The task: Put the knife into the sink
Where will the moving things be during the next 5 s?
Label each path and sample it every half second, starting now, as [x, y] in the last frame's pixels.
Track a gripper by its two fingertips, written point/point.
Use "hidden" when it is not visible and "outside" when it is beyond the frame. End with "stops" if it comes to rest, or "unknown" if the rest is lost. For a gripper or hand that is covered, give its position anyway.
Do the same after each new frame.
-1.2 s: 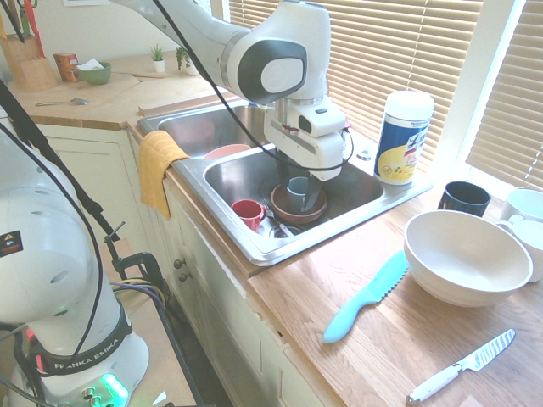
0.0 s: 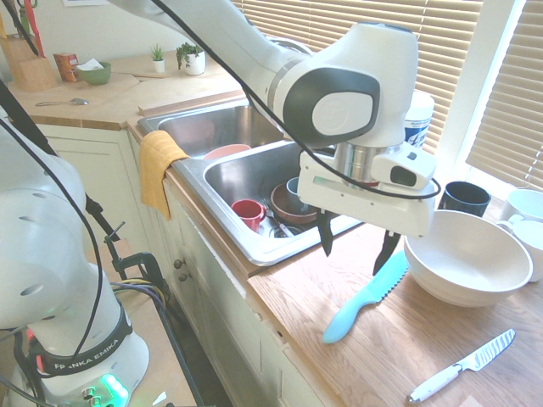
light blue serrated knife: [367, 295] [367, 295] [367, 295] [366, 295] [360, 294] [352, 277] [339, 226] [327, 176] [310, 175] [291, 197] [283, 215]
gripper: [375, 267]/[329, 252] [385, 305]/[340, 287] [385, 309]/[342, 286] [381, 309]/[346, 289] [372, 304]/[354, 294] [365, 281]/[356, 276] [364, 230]/[355, 227] [330, 169]/[323, 166] [280, 174]/[276, 171] [269, 202]/[266, 199] [270, 220]/[268, 217]

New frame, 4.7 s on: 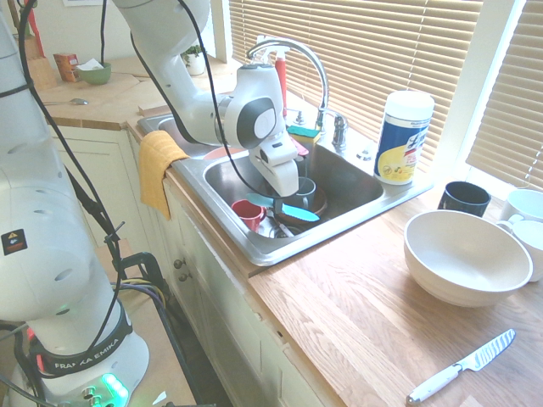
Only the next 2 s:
light blue serrated knife: [282, 208] [284, 221] [287, 232] hidden hidden
gripper: [270, 212]/[267, 209] [275, 227]/[272, 224] [278, 240]/[276, 237] [275, 251]/[272, 247] [277, 255]/[272, 249]

